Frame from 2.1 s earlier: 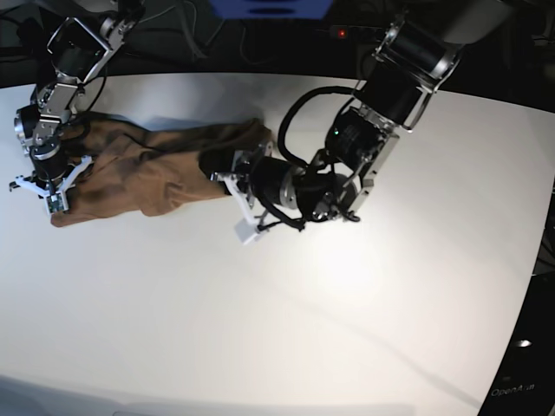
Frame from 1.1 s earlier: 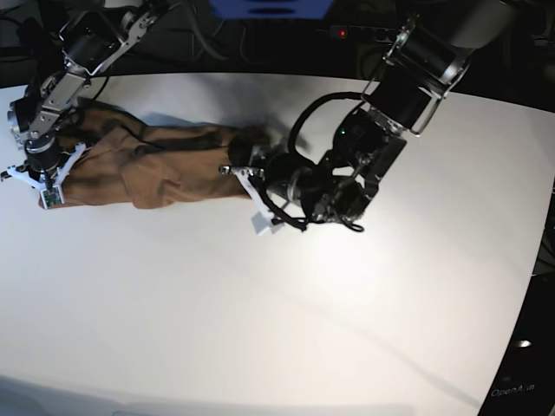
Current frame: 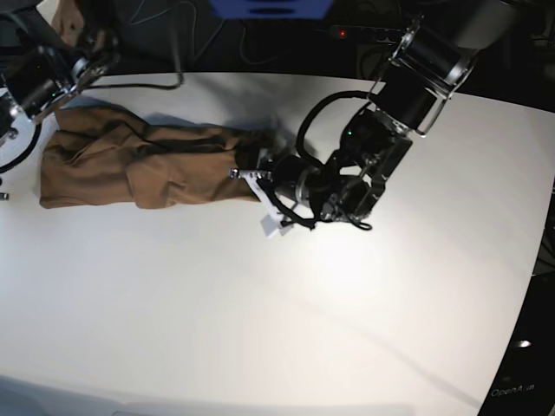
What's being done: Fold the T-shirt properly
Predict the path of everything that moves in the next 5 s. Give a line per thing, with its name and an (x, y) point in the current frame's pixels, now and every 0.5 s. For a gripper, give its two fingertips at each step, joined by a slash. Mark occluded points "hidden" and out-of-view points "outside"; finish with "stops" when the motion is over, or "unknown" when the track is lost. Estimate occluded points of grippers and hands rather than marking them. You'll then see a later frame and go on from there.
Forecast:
brown T-shirt: (147, 162) (147, 162) (147, 162) (147, 162) (147, 162) (149, 162) (155, 165) (177, 172) (195, 179) stops
robot's left gripper: (250, 161)/(249, 161) (251, 161)/(250, 161) (251, 161)/(250, 161) (251, 161)/(249, 161) (251, 162)/(250, 162) (251, 162)/(250, 162) (252, 163)/(251, 163) (252, 164)/(251, 164) (252, 169)/(251, 169) (237, 193)/(236, 193) (284, 182)/(282, 182)
robot's right gripper: outside outside (59, 182)/(35, 169) (57, 188)/(32, 173) (69, 190)/(52, 179) (70, 184)/(68, 183) (75, 201)/(72, 201) (131, 206)/(128, 207) (194, 208)/(192, 209) (187, 211)/(185, 212) (183, 214)/(180, 215)

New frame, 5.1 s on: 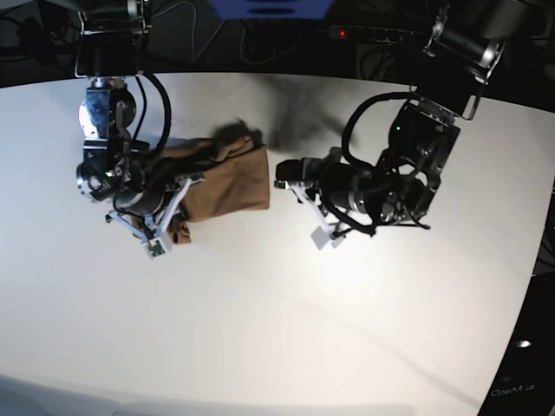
brown T-shirt: (193, 182) (191, 191) (193, 191) (193, 192) (196, 193) (207, 190) (216, 185) (217, 185) (216, 185) (222, 189) (233, 195)
robot's left gripper: (286, 177)/(285, 177) (276, 168)/(275, 168) (275, 169)/(274, 169) (275, 162)/(274, 162) (292, 159)/(290, 159) (293, 160)/(292, 160) (341, 160)/(340, 160) (317, 129)/(315, 129) (286, 116)/(285, 116) (272, 119)/(272, 118) (290, 141)/(289, 141)
robot's right gripper: (181, 215)/(178, 216) (195, 216)/(192, 217) (202, 211)/(199, 213) (204, 225)/(202, 227) (192, 234)/(190, 237) (218, 208)/(216, 211) (239, 197)/(238, 200) (239, 196)/(238, 199) (234, 194)/(233, 197) (246, 191)/(245, 194) (272, 193)/(271, 196)

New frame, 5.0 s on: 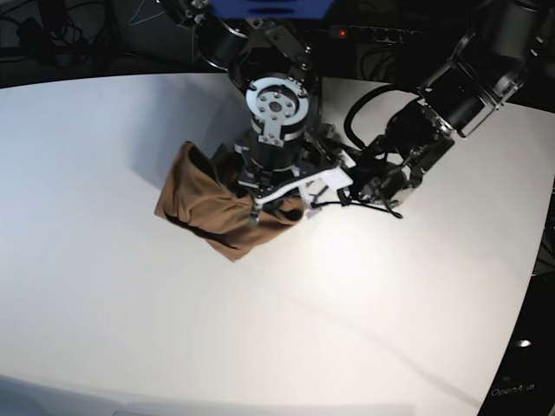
brown T-shirt: (232, 195) (236, 194) (240, 195) (242, 200) (240, 206) stops
robot's left gripper: (286, 137)/(286, 137) (311, 162)/(310, 161) (311, 166)/(310, 166) (311, 165)/(310, 165) (309, 159)/(308, 159) (322, 127)/(321, 127) (322, 133)/(321, 133) (331, 127)/(330, 127) (288, 137)/(287, 137) (289, 134)/(289, 133) (319, 127)/(318, 127)
robot's right gripper: (272, 193)/(271, 196) (272, 193)/(271, 196) (284, 192)/(283, 195) (311, 189)/(310, 196) (307, 190)/(308, 197) (261, 216)/(262, 224) (256, 206)/(257, 213) (188, 266)/(188, 267) (135, 288)/(135, 289) (128, 241)/(127, 241) (144, 234)/(143, 234)

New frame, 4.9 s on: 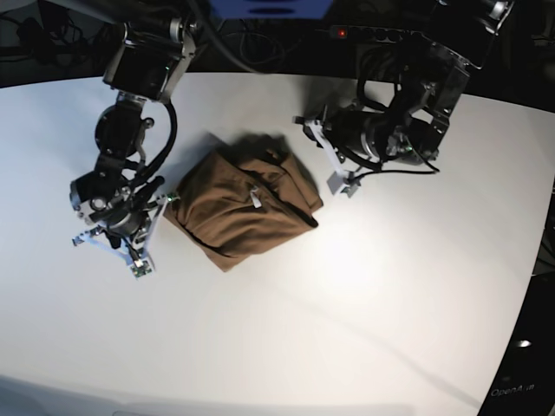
brown T-shirt: (240, 206) (240, 206) (239, 211) (231, 241) (232, 255) (232, 255) (228, 257) (219, 260) (219, 260) (224, 258) (233, 231)
robot's left gripper: (318, 129)/(317, 129) (304, 132)/(304, 132) (287, 139)/(286, 139) (289, 184)/(288, 184) (339, 248)/(338, 248) (328, 188)/(327, 187) (300, 252)/(299, 251) (295, 284)/(294, 284) (293, 274)/(292, 274) (292, 267)/(291, 267) (290, 270)/(289, 270)
robot's right gripper: (141, 235)/(140, 236) (155, 230)/(154, 231) (167, 215)/(166, 216) (167, 190)/(166, 190) (174, 159)/(173, 160) (169, 165)/(168, 165) (165, 163)/(164, 163) (155, 155)/(154, 156) (134, 253)/(133, 254) (183, 283)/(182, 284) (188, 225)/(187, 225)

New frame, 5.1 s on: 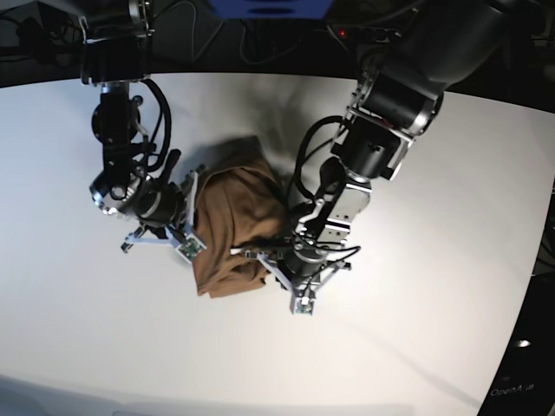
brown T-shirt: (236, 224) (232, 224) (230, 224) (226, 224) (218, 222) stops
robot's left gripper: (289, 272)/(288, 271) (328, 242)/(327, 242) (320, 254)/(319, 254) (268, 262)/(267, 262) (260, 272)/(259, 271) (241, 271)/(239, 270) (268, 295)/(267, 295) (369, 223)/(368, 223) (407, 119)/(406, 119) (418, 14)/(417, 14) outside
robot's right gripper: (192, 222)/(191, 223) (172, 228)/(171, 228) (78, 215)/(77, 215) (12, 141)/(11, 141) outside (2, 64)/(1, 63) (18, 50)/(17, 50) (41, 29)/(40, 29) (49, 11)/(48, 11) outside (122, 6)/(122, 5)

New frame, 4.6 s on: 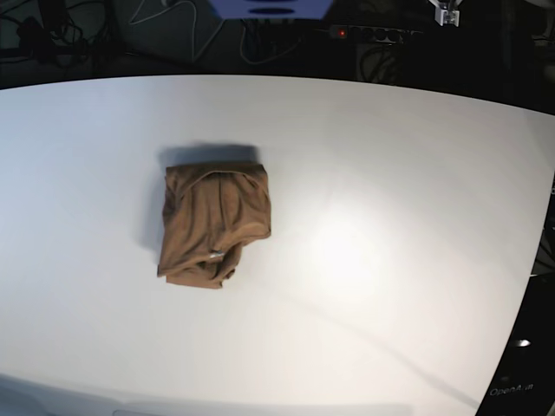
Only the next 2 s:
robot's left gripper: (422, 3)/(421, 2) outside (377, 16)/(376, 16) (383, 31)/(382, 31) (383, 32)/(382, 32)
robot's right gripper: outside (138, 7)/(137, 6) (151, 12)/(147, 12) (163, 32)/(152, 33) (157, 26)/(142, 28)

